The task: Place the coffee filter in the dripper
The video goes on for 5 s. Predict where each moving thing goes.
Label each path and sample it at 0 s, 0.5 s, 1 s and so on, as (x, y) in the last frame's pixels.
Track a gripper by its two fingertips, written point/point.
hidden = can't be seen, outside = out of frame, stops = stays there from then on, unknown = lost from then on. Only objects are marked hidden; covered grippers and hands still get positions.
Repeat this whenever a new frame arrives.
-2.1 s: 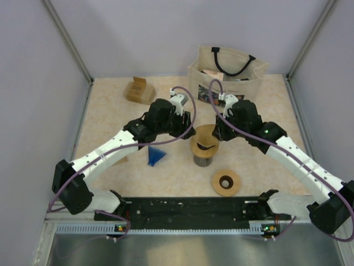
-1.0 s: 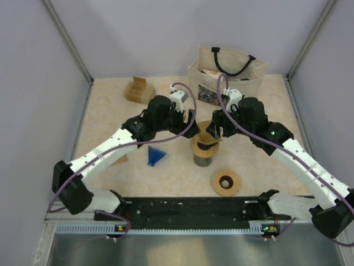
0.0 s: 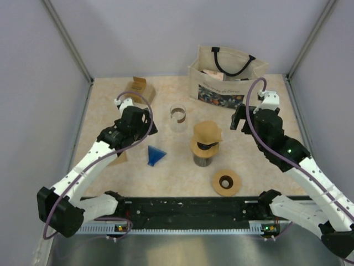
clear glass carafe: (178, 118) (178, 118) (178, 118) (179, 120) (180, 124) (178, 138) (177, 152) (176, 157) (174, 160) stops
robot's left gripper: (135, 134)/(154, 127) (159, 108)/(171, 103) (167, 107)/(175, 105) (171, 110)/(173, 110) (172, 116)/(172, 116) (168, 132)/(168, 132) (168, 144)/(168, 144) (168, 147)/(168, 147) (166, 150)/(167, 151) (162, 147)/(175, 150) (155, 140)/(174, 143)
robot's right gripper: (234, 115)/(256, 117) (246, 132)/(267, 139) (247, 137)/(267, 144) (246, 137)/(267, 144) (246, 137)/(267, 144) (246, 139)/(266, 144) (240, 144)/(260, 149) (236, 166)/(252, 171) (232, 176)/(244, 180) (230, 181)/(241, 184) (231, 182)/(238, 184)

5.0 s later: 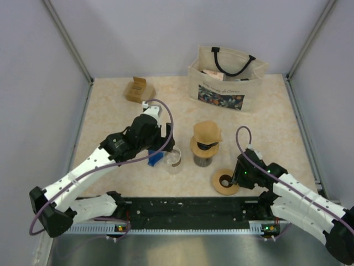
wooden ring holder: (226, 181) (226, 179) (221, 176) (220, 169) (218, 163) (215, 161) (204, 161) (182, 158) (167, 146) (165, 143) (167, 146)
robot's left gripper: (154, 140)/(174, 142) (152, 139)/(171, 140) (172, 149)/(187, 153) (191, 159)/(200, 160) (200, 161)/(208, 162) (206, 162)/(207, 162) (196, 164)/(197, 164) (171, 163)/(172, 163) (162, 152)/(163, 151) (160, 150)/(161, 149) (164, 154)/(164, 152)
robot's right gripper: (231, 182)/(238, 184) (232, 180)/(238, 182) (227, 175)/(233, 175) (226, 165)/(233, 164) (224, 162)/(231, 161) (222, 159)/(228, 158) (223, 157)/(238, 152) (226, 153)/(244, 148) (236, 146)/(256, 144) stops

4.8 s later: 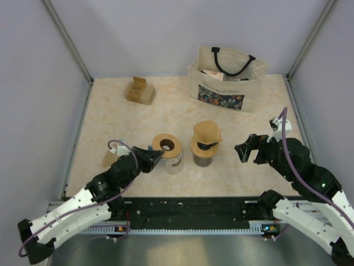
wooden ring holder: (166, 145) (168, 147) (171, 150) (171, 151) (171, 152) stops
blue cone dripper: (155, 155) (155, 155) (155, 155) (155, 155) hidden hidden (155, 155) (155, 155) (155, 157) (155, 158) (148, 148)
robot's left gripper: (163, 153)/(163, 151) (164, 154)/(164, 153) (167, 157)/(168, 156) (165, 161)/(167, 156) (162, 162)/(167, 153) (153, 166)/(167, 155) (134, 153)/(150, 140) (142, 146)/(156, 136) (148, 152)/(155, 148) (148, 152)/(149, 152) (137, 146)/(138, 146)
robot's right gripper: (236, 146)/(256, 144) (239, 146)/(259, 144) (239, 146)/(259, 144) (239, 146)/(260, 144) (239, 146)/(259, 144) (238, 146)/(259, 144) (239, 146)/(260, 144) (262, 131)/(283, 139) (265, 131)/(286, 140) stops

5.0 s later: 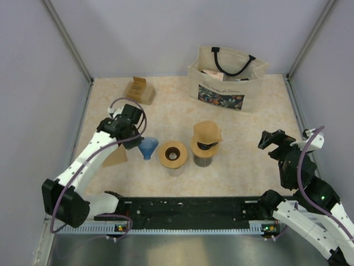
blue cone dripper: (148, 147) (160, 133) (168, 146) (170, 147) (172, 148) (173, 150) stops
robot's left gripper: (137, 144)/(137, 144) (150, 128)/(151, 128) (161, 139)/(162, 139) (162, 139)/(163, 140) (165, 142)/(165, 142) (166, 144)/(167, 144) (165, 146)/(170, 147) (159, 145)/(175, 149) (140, 130)/(159, 126) (109, 161)/(121, 144) (113, 172)/(118, 156)

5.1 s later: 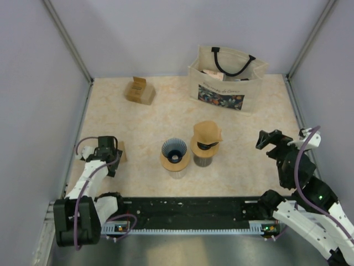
brown paper coffee filter: (116, 155) (116, 155) (115, 151) (115, 148) (137, 139) (174, 120) (184, 130) (186, 127) (189, 122) (197, 116) (191, 117)
robot's left gripper: (113, 171)/(118, 157) (110, 167)/(116, 153) (112, 157)/(119, 147) (115, 152)/(116, 151) (112, 140)/(113, 139) (164, 116)/(165, 117) (178, 127)/(178, 128) (181, 124)/(181, 124) (175, 114)/(181, 128) (174, 119)/(179, 123) (181, 118)/(179, 114)
robot's right gripper: (262, 131)/(283, 139) (264, 131)/(285, 139) (271, 131)/(291, 141) (273, 131)/(293, 141) (267, 129)/(288, 138) (214, 128)/(232, 123) (199, 142)/(203, 129) (194, 138)/(195, 136) (195, 135)/(195, 135) (200, 124)/(200, 124) (196, 120)/(196, 120)

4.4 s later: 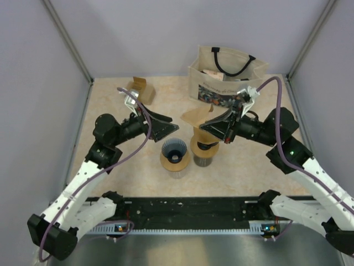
brown paper coffee filter: (198, 116) (192, 117) (187, 117) (185, 114) (187, 124) (188, 128) stops
robot's left gripper: (172, 119)/(178, 125) (181, 118)/(179, 114) (183, 116)/(181, 110) (183, 110)/(183, 110) (187, 120)/(187, 120) (189, 123)/(189, 123) stops
robot's right gripper: (200, 125)/(200, 125) (196, 121)/(196, 120) (190, 126)/(190, 126) (194, 131)/(194, 131) (205, 136)/(215, 126) (207, 128)/(221, 118) (203, 132)/(214, 121) (203, 129)/(215, 118) (205, 128)/(219, 119) (203, 130)/(217, 120) (202, 129)/(215, 119)

